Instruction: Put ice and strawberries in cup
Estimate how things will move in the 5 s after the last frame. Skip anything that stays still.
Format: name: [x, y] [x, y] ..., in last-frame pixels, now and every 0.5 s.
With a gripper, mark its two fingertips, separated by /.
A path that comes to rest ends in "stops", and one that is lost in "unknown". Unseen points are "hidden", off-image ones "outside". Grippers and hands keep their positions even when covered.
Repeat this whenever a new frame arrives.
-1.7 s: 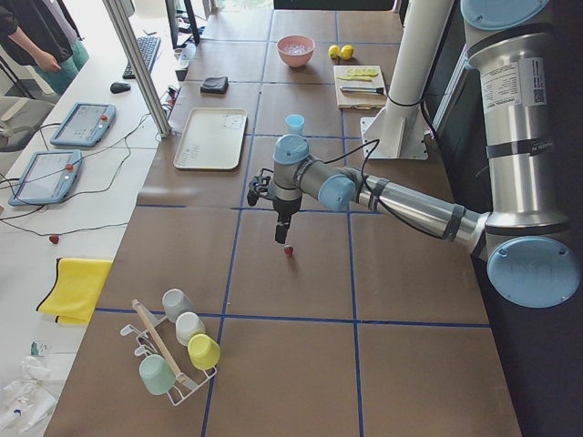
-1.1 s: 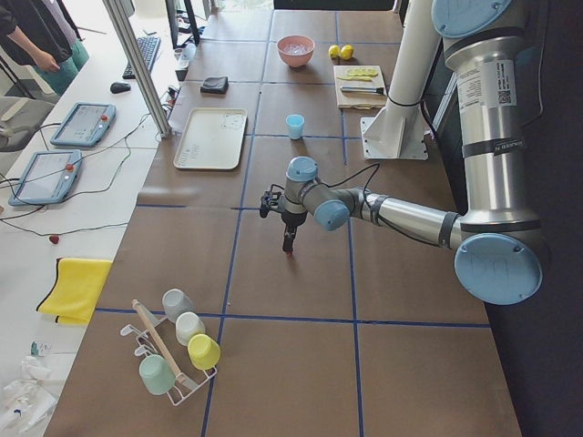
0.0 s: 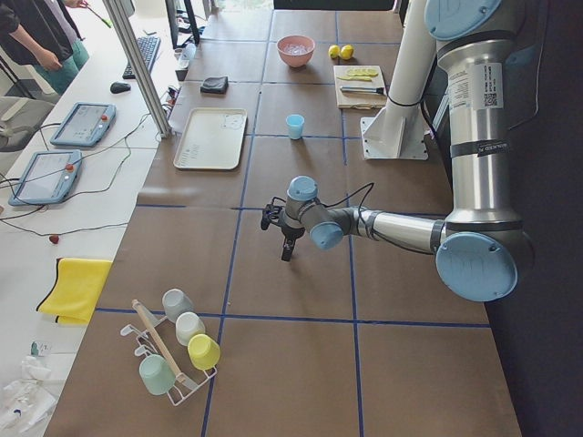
robot's left gripper: [286, 258]/[291, 237] [285, 260]/[290, 239] [289, 253]/[292, 244] [293, 246]/[295, 237] [292, 223]/[293, 215] [294, 178]/[296, 170] [290, 142]/[292, 136] [294, 129]/[295, 123] [294, 121]/[295, 115] [291, 112]/[292, 107] [294, 109]/[295, 103]

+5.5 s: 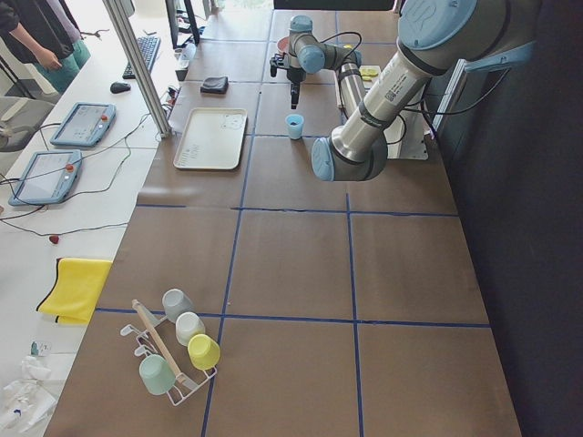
robot's left gripper: [294, 107]/[294, 98] [294, 107]/[294, 93] [291, 109]/[293, 95] [281, 124]/[286, 110] [257, 148]/[266, 131] [244, 196]/[256, 174] [257, 257]/[268, 228] [276, 287]/[282, 255] stops

